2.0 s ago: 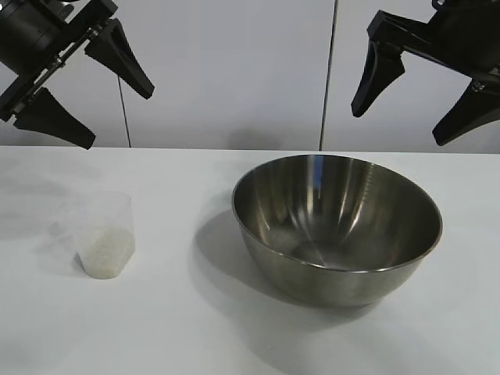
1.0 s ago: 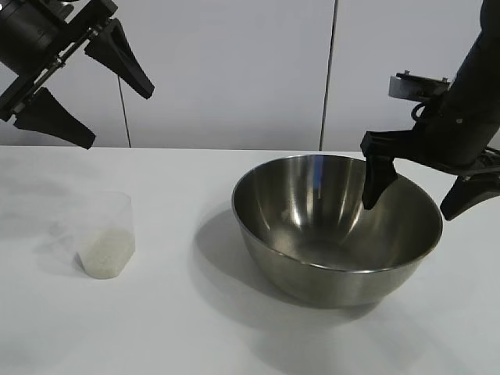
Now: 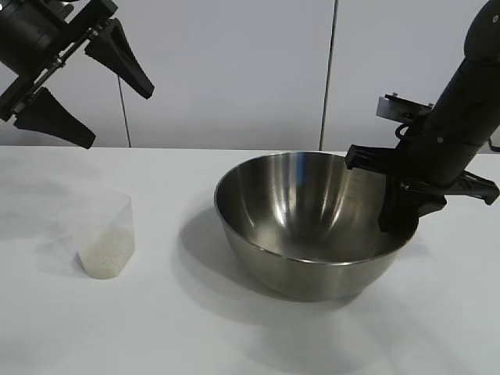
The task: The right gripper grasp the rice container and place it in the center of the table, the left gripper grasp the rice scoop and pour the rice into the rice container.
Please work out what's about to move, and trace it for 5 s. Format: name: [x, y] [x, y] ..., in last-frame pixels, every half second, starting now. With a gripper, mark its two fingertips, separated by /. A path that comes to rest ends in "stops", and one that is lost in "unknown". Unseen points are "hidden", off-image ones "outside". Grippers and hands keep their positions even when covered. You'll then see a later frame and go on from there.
stainless steel bowl: [316, 226] [285, 212] [227, 233] [220, 246] stops
right gripper: [384, 229]/[397, 229] [355, 221]/[368, 221] [307, 230]/[320, 228] [299, 238]/[312, 235] [285, 239]/[326, 238] outside outside outside outside outside outside

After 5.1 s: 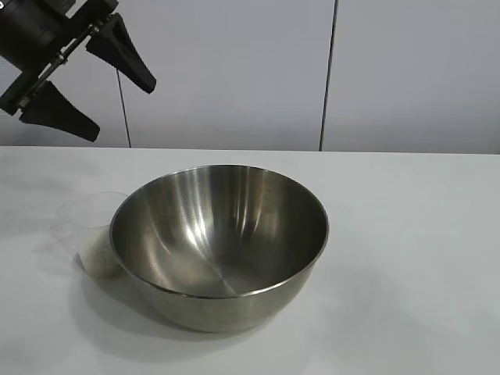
clear plastic scoop cup: [101, 234] [101, 234] [101, 234] [101, 234] [101, 234] [101, 234] [101, 233] [99, 233] [89, 229] [94, 184] [140, 109]
left gripper: [152, 88]/[95, 138] outside outside outside [39, 248]/[32, 279] [64, 230]/[61, 256] [74, 232]/[68, 240] [78, 214]/[71, 220] [67, 203]/[63, 210] [73, 157]/[69, 163] [131, 71]/[127, 79]

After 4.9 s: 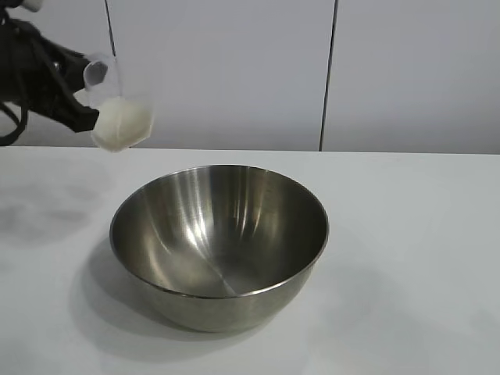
clear plastic scoop cup: [119, 102] [205, 132] [218, 166] [210, 165] [207, 170] [208, 171] [225, 172] [279, 63] [96, 110] [72, 155] [78, 200]
left gripper: [102, 68]/[98, 76] [220, 82]/[216, 90] [260, 126]/[252, 133] [260, 136]/[251, 143] [259, 149]/[249, 155] [261, 149]/[251, 154] [273, 140]/[264, 145] [252, 13]/[249, 22] [63, 85]/[60, 93] [42, 135]/[39, 142] [54, 180]/[50, 188]

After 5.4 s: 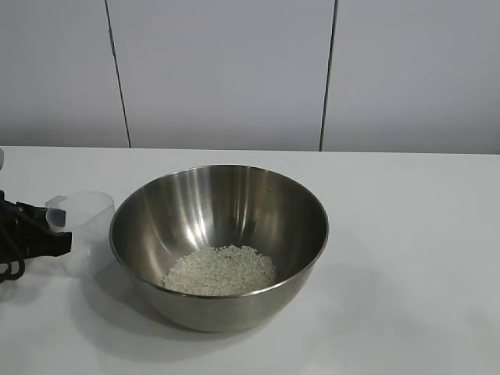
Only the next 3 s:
clear plastic scoop cup: [83, 232] [90, 236] stops
left gripper: [62, 213]/[58, 220] [63, 244]/[60, 254] [66, 233]/[63, 245] outside outside outside outside

